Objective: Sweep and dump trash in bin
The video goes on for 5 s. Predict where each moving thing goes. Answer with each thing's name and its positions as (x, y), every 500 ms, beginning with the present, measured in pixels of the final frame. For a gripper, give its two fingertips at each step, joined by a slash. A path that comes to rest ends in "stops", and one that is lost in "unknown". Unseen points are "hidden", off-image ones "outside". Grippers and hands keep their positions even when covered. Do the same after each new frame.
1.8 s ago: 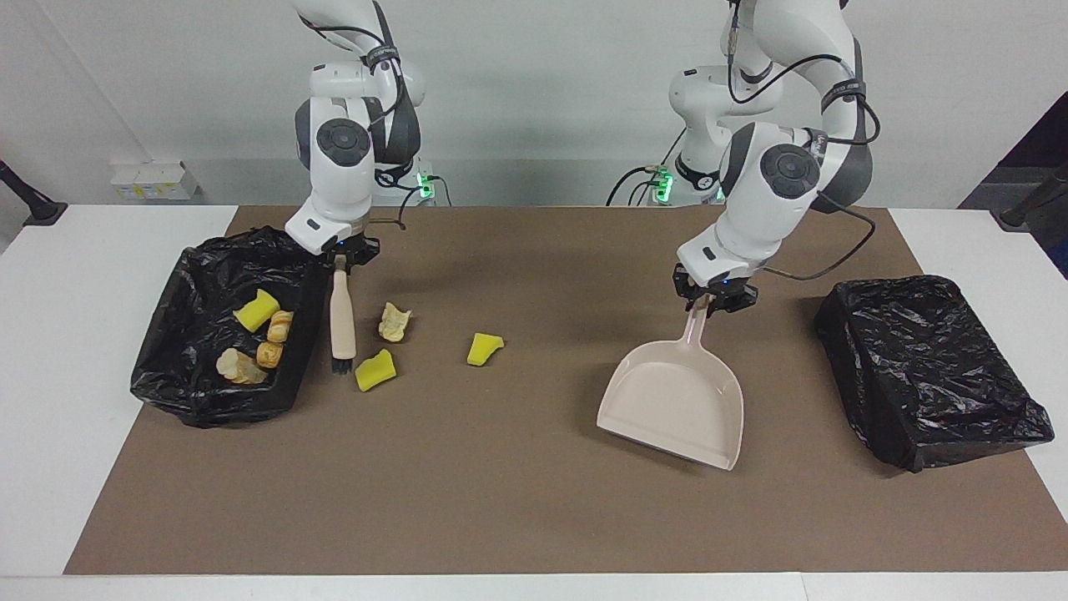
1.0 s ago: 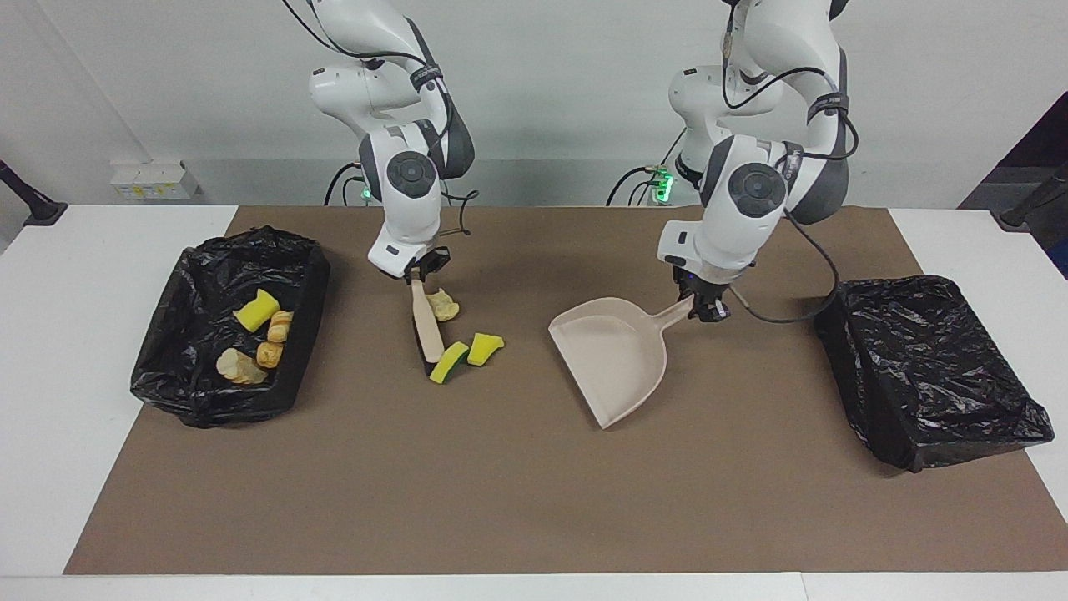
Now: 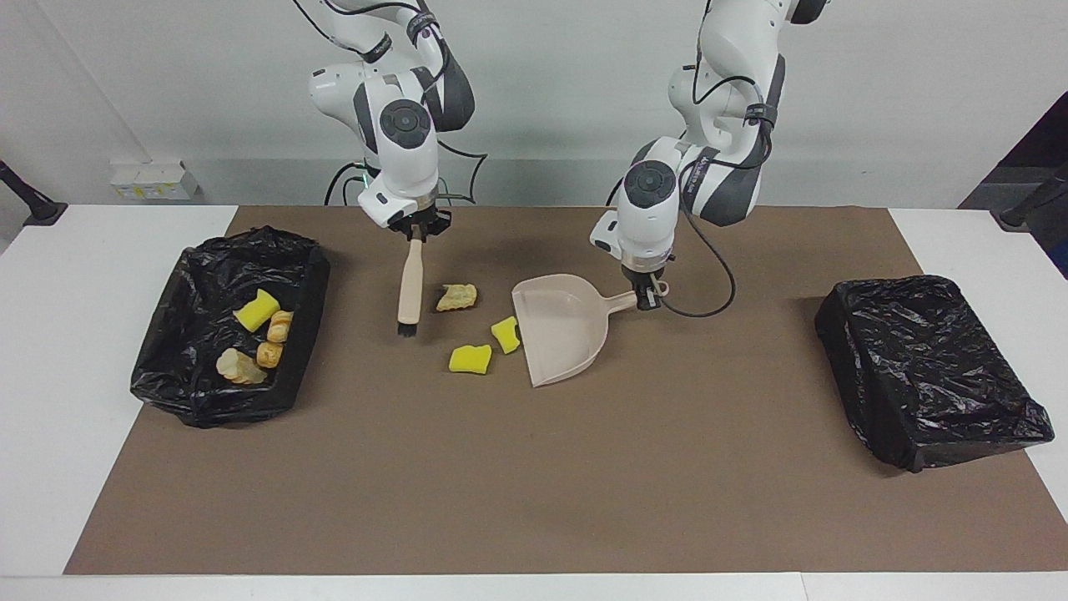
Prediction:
beige hand brush: (411, 282) (432, 293) (489, 299) (510, 298) (467, 310) (471, 326) (517, 311) (495, 290) (425, 265) (449, 260) (530, 260)
beige dustpan: (567, 326) (566, 321) (563, 309) (564, 312) (569, 324) (571, 324) (571, 323) (577, 328) (596, 331) (667, 326) (748, 306)
yellow sponge piece: (471, 359) (471, 359) (476, 358) (496, 356) (496, 356) (515, 343) (551, 322) (566, 327) (584, 329) (652, 322) (735, 304)
yellow sponge piece: (506, 334) (506, 334) (514, 332) (547, 331) (560, 342) (572, 343) (581, 341) (586, 345) (608, 350) (680, 349) (763, 334)
tan bread scrap: (456, 297) (467, 297) (510, 296) (544, 297) (546, 307) (551, 306) (555, 302) (564, 301) (584, 304) (650, 294) (731, 275)
robot's left gripper: (638, 293)/(642, 307) (637, 292)/(642, 305) (633, 285)/(635, 298) (634, 289)/(638, 301) (637, 290)/(643, 302) (640, 278)/(647, 289) (633, 280)/(640, 291) (645, 292)/(651, 304) (667, 300)/(674, 312) (753, 293)/(760, 308) (843, 285)/(850, 301)
robot's right gripper: (412, 239)/(424, 240) (428, 256)/(439, 257) (491, 261)/(502, 260) (513, 252)/(524, 251) (430, 269)/(442, 265) (427, 309)/(438, 304) (492, 279)/(502, 273) (467, 251)/(478, 246) (393, 221)/(406, 219) (440, 217)/(452, 215) (528, 222)/(540, 221)

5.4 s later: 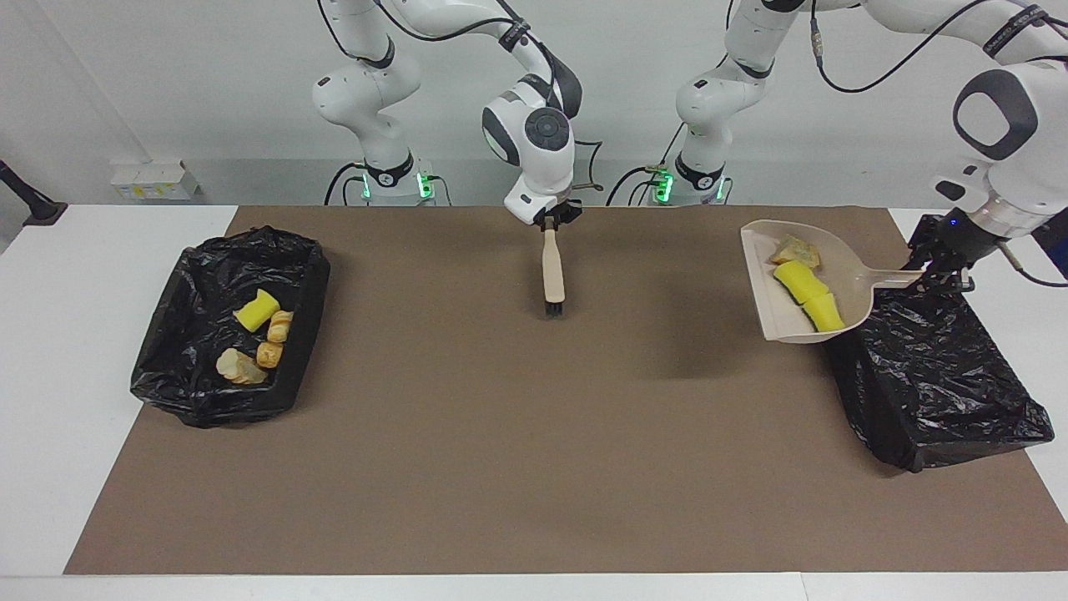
beige dustpan: (811, 280) (901, 276) (971, 311) (1006, 320) (1003, 296) (921, 292) (830, 310) (759, 331) (695, 355) (632, 382) (583, 398)
yellow sponge piece: (798, 280) (886, 274) (940, 310) (941, 341) (934, 349) stops
yellow sponge piece: (823, 312) (915, 303) (977, 337) (970, 382) (960, 407) stops
tan bread scrap: (794, 254) (883, 247) (938, 282) (929, 309) (919, 319) stops
robot's left gripper: (909, 274)/(915, 289) (1009, 260)/(1017, 275) outside outside outside (1023, 214)/(1038, 229) (909, 243)/(922, 256) (819, 255)/(836, 266) (717, 266)/(735, 271) (622, 306)/(639, 308) (561, 318)/(577, 319)
robot's right gripper: (544, 229)/(555, 228) (538, 233)/(557, 232) (495, 267)/(538, 263) (403, 298)/(453, 300) (311, 281)/(370, 283) (272, 225)/(335, 228) (270, 226)/(333, 229) (274, 226)/(336, 228) (260, 196)/(321, 198) (236, 195)/(297, 198) (240, 194)/(300, 196)

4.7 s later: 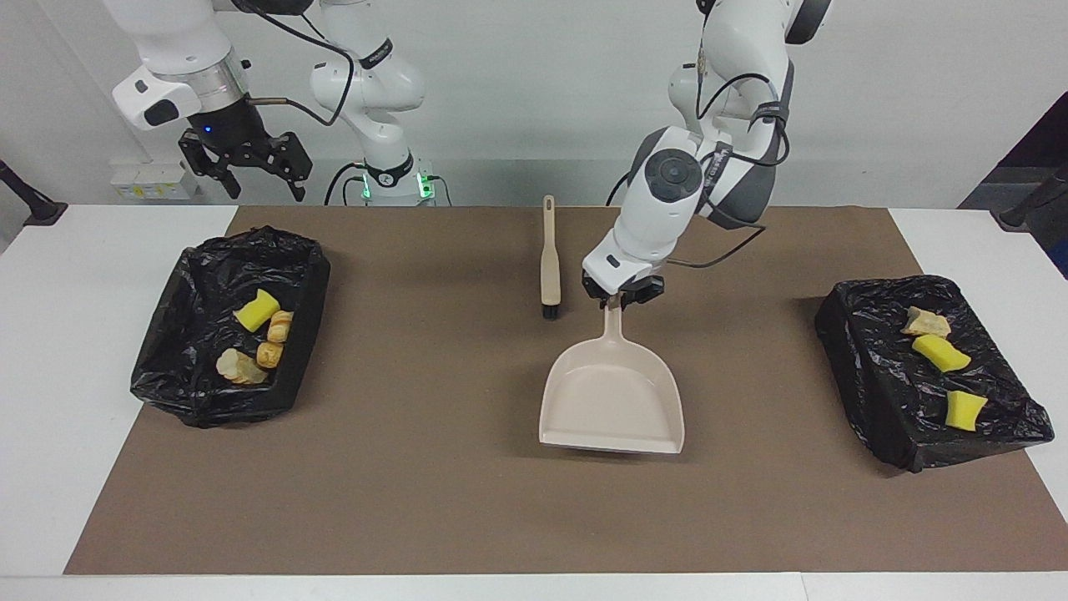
beige dustpan: (612, 391) (570, 402) stops
robot's left gripper: (602, 305)/(619, 307) (557, 324)/(572, 325) (560, 318)/(601, 317) (641, 315)/(689, 309) (737, 281)/(789, 282) (779, 256)/(832, 259) (797, 243)/(852, 246) (812, 236)/(869, 238) (806, 226)/(865, 229) (810, 209)/(867, 212) (809, 208)/(868, 213)

